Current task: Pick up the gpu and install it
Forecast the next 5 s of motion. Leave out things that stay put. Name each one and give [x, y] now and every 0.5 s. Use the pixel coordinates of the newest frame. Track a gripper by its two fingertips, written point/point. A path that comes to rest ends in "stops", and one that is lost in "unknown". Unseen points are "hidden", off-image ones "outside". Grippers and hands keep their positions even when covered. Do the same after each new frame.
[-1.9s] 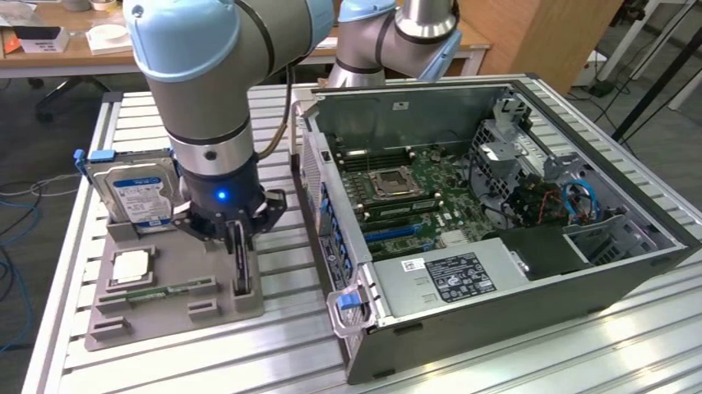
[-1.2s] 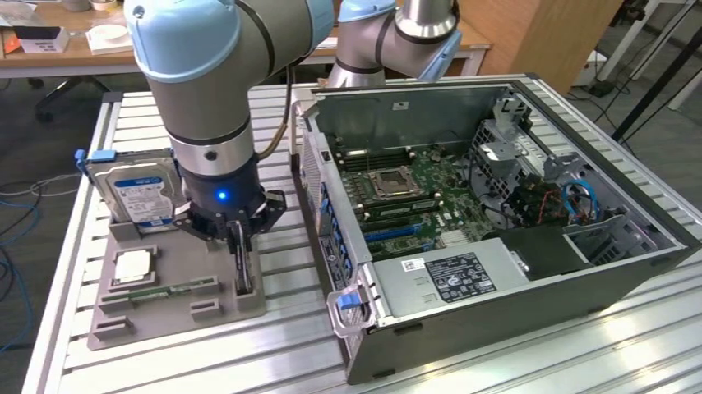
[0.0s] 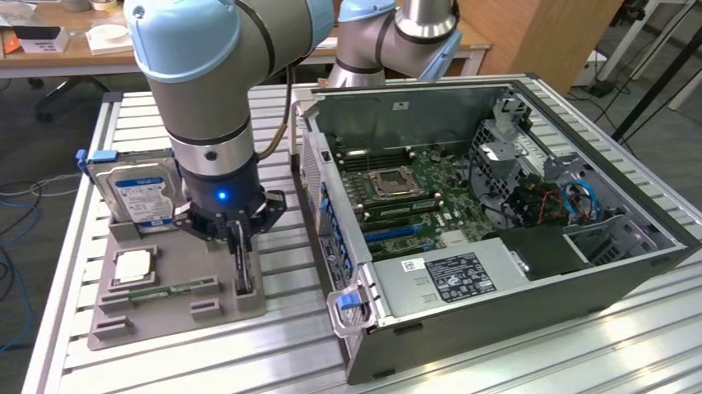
black graphics card: [240, 257] [240, 252] [238, 244] [236, 232] [234, 221] [231, 208] [228, 194] [226, 179] [222, 163] [219, 145] [217, 134]
gripper: [247, 248]/[235, 250] [247, 245]/[234, 247] [245, 235]/[232, 237] [243, 225]/[230, 226] [241, 213]/[227, 215] [239, 201]/[225, 203] [237, 188]/[222, 190] [235, 174]/[219, 175] [232, 158]/[216, 160] [229, 142]/[212, 143] [228, 132]/[210, 133]

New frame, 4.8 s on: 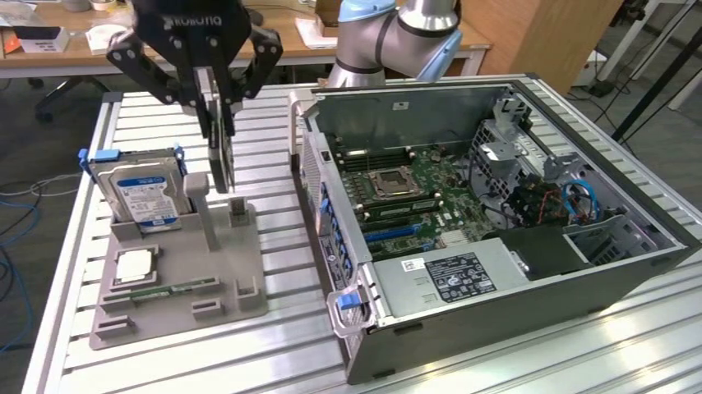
black graphics card: [217, 134] [217, 134] [217, 134] [217, 134] [220, 133] [223, 132] [226, 132] [230, 132] [233, 131] [238, 130] [242, 130]
gripper: [228, 132]/[210, 134] [228, 132]/[210, 133] [227, 132]/[210, 133] [228, 132]/[211, 133] [230, 131]/[212, 133] [232, 131]/[215, 133] [235, 131]/[218, 132] [240, 130]/[222, 132] [243, 130]/[226, 131] [247, 130]/[230, 131] [252, 129]/[235, 131]

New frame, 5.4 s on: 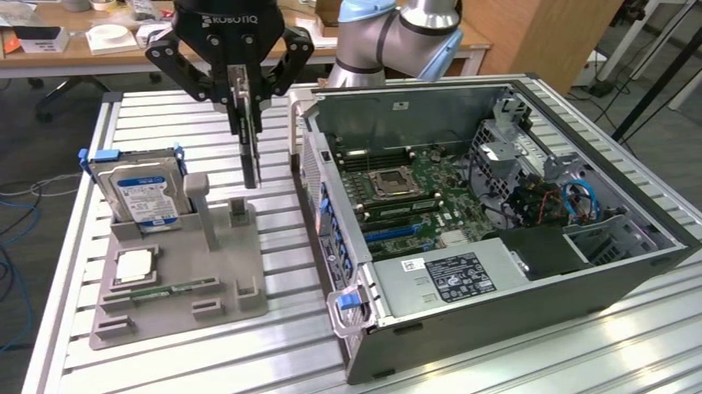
black graphics card: [246, 130] [250, 129] [253, 129] [257, 129] [261, 128] [266, 128] [270, 127] [274, 127] [278, 127] [281, 126] [285, 126]
gripper: [255, 129]/[238, 130] [258, 129]/[242, 130] [262, 128]/[245, 130] [265, 128]/[249, 129] [269, 128]/[253, 129] [273, 127]/[257, 128] [277, 127]/[261, 128] [281, 127]/[264, 128] [284, 126]/[268, 127] [287, 126]/[271, 127] [290, 126]/[274, 127]

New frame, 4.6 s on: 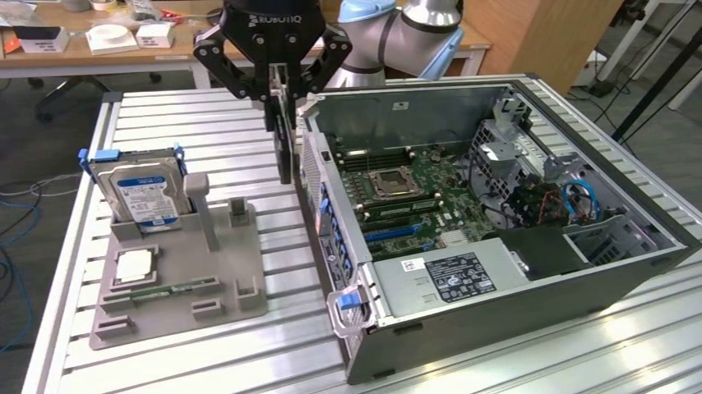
black graphics card: [282, 126] [286, 126] [290, 126] [293, 125] [296, 125] [300, 125] [303, 125] [307, 125] [310, 124] stops
gripper: [288, 126]/[272, 127] [291, 126]/[275, 127] [294, 125]/[278, 126] [297, 125]/[281, 126] [300, 125]/[284, 126] [303, 124]/[287, 126] [306, 124]/[290, 125] [309, 124]/[294, 125] [313, 123]/[297, 125] stops

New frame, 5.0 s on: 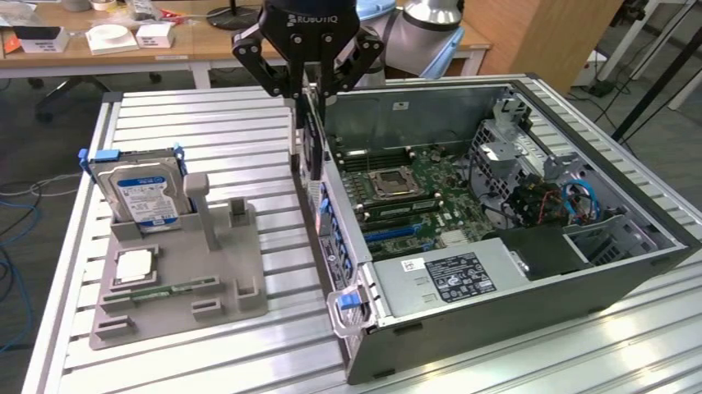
black graphics card: [314, 124] [315, 124] [317, 123] [318, 123] [321, 123] [324, 123] [327, 123] [330, 123] stops
gripper: [315, 123]/[300, 124] [318, 123]/[302, 124] [319, 123]/[304, 124] [320, 123]/[305, 124] [321, 123]/[306, 124] [329, 122]/[314, 123] [330, 122]/[315, 123] [331, 122]/[316, 123] stops

